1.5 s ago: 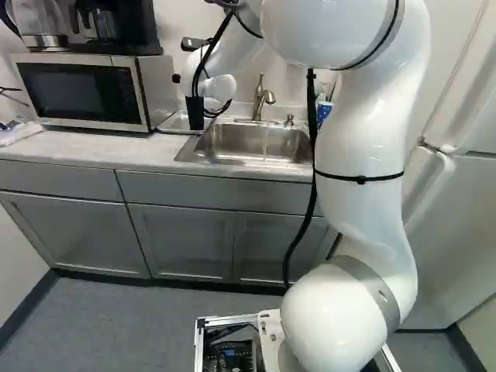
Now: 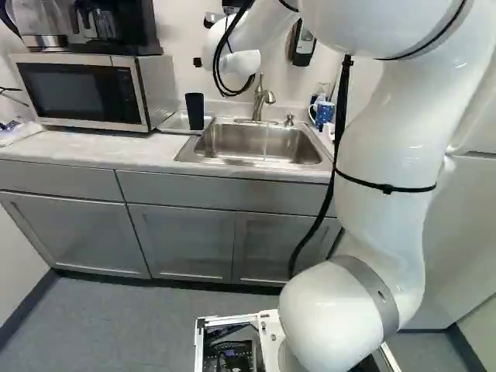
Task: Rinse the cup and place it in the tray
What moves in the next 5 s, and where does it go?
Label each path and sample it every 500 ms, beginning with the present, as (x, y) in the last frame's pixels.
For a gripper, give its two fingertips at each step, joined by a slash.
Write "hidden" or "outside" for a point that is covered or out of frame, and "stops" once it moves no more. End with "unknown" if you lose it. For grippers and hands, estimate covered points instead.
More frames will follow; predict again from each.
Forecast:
black two-finger gripper: (201, 64)/(232, 64) (211, 64)/(241, 64) (220, 64)/(251, 64) (228, 65)/(258, 66) (231, 66)/(260, 66) (232, 67)/(262, 68) (234, 69)/(264, 69) stops

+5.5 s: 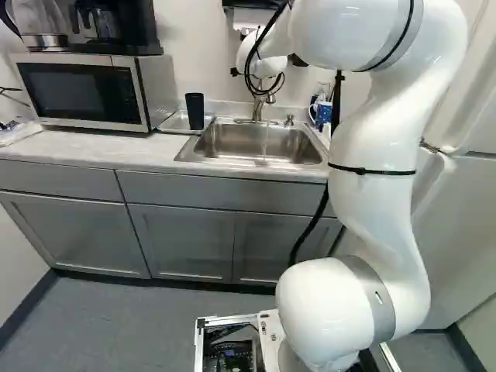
black two-finger gripper: (235, 74)/(266, 75) (237, 74)/(269, 75) (239, 74)/(271, 76) (242, 74)/(276, 77) (249, 82)/(285, 86) (257, 101)/(296, 105) (259, 113)/(300, 118) (259, 114)/(300, 118) (260, 95)/(301, 98) (260, 81)/(300, 85) (258, 74)/(296, 78)

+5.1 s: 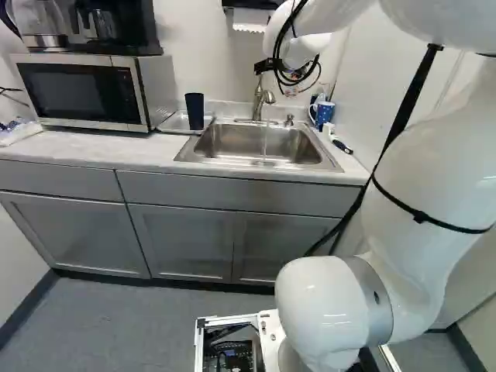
black two-finger gripper: (257, 73)/(295, 77) (253, 68)/(289, 72) (246, 64)/(280, 66) (239, 61)/(272, 64) (236, 61)/(267, 64) (233, 63)/(264, 65) (233, 69)/(264, 71) (233, 74)/(264, 76) (234, 77)/(265, 80) (237, 82)/(269, 85) (243, 94)/(276, 98)

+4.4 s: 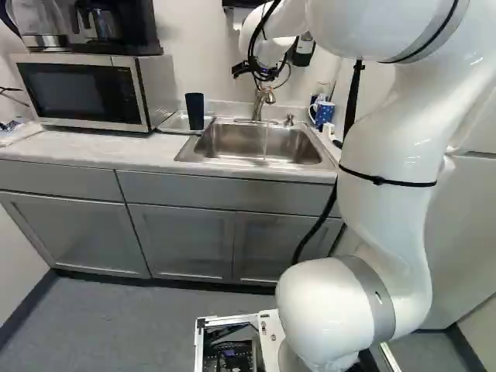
black two-finger gripper: (236, 79)/(267, 83) (242, 91)/(275, 95) (248, 104)/(282, 108) (254, 116)/(290, 120) (255, 107)/(291, 112) (256, 97)/(291, 102) (253, 81)/(286, 86) (249, 65)/(282, 70) (242, 60)/(273, 65) (235, 62)/(265, 66) (232, 66)/(261, 69)

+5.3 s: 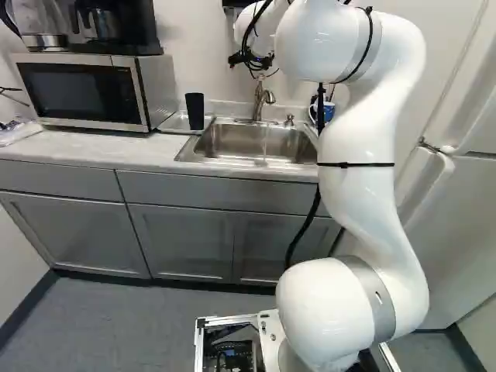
black two-finger gripper: (232, 67)/(261, 71) (231, 72)/(261, 76) (231, 75)/(261, 79) (235, 75)/(264, 79) (240, 75)/(271, 79) (246, 77)/(278, 81) (254, 86)/(288, 91) (259, 102)/(296, 106) (262, 113)/(301, 116) stops

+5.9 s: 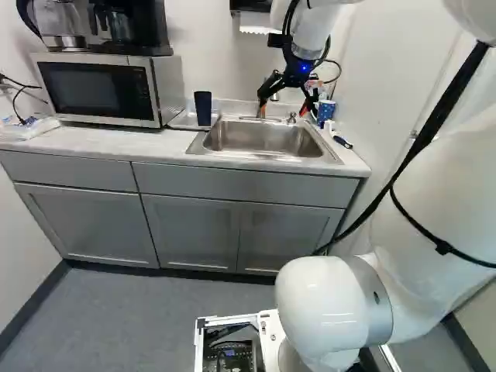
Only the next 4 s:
metal faucet handle: (265, 83) (266, 81) (250, 81) (244, 81) (247, 80) stops

